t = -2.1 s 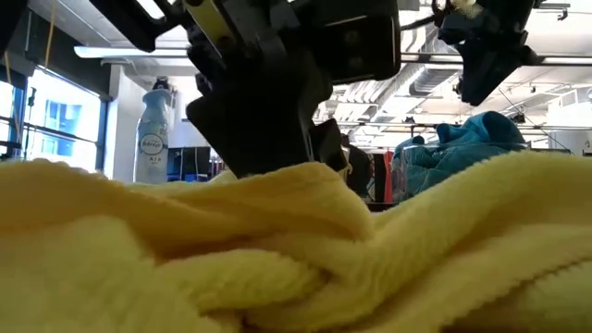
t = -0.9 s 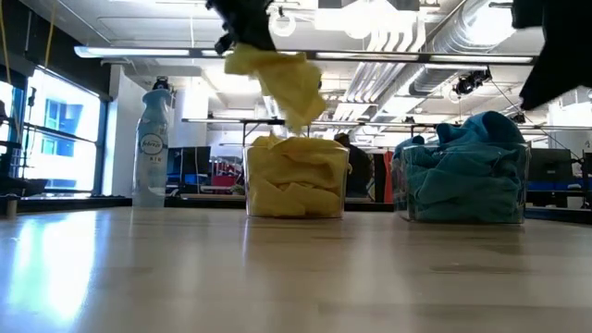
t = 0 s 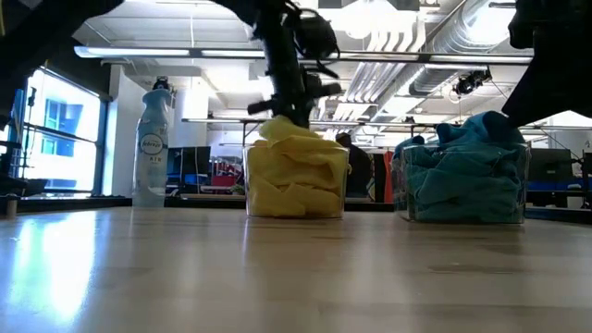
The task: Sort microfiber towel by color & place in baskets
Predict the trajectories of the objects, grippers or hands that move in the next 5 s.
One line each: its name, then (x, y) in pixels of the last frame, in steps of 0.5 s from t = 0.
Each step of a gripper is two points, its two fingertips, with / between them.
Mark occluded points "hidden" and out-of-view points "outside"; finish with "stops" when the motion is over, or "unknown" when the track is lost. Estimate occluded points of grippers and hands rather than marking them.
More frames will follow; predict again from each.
robot's left gripper: (302, 135)/(302, 135) (309, 175)/(312, 175) (307, 164)/(315, 164) (308, 105)/(316, 105) (314, 49)/(316, 49) (245, 52)/(245, 52) (185, 64)/(185, 64) (161, 69)/(161, 69) (153, 51)/(153, 51) (150, 63)/(150, 63) (150, 63)/(150, 63)
robot's right gripper: (506, 115)/(508, 126) (507, 115)/(509, 126) (510, 125)/(512, 135) (509, 125)/(511, 134) (504, 136)/(506, 143) (497, 129)/(498, 138) (484, 121)/(487, 130) (484, 121)/(487, 129) (487, 123)/(490, 132) (490, 125)/(493, 134) (496, 138)/(496, 142)

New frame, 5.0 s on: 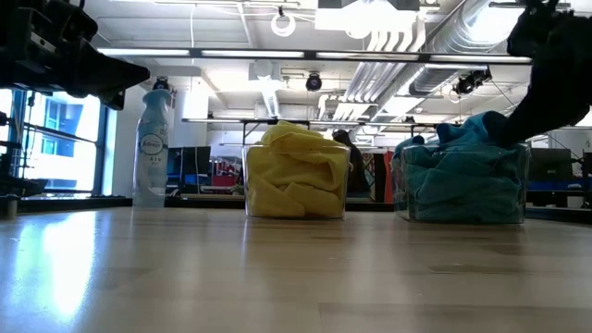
robot's right gripper: (496, 138)/(496, 142) (486, 166)/(486, 166) (439, 146)/(439, 146) (444, 98)/(444, 98) (464, 89)/(464, 89) (470, 81)/(470, 81) stops

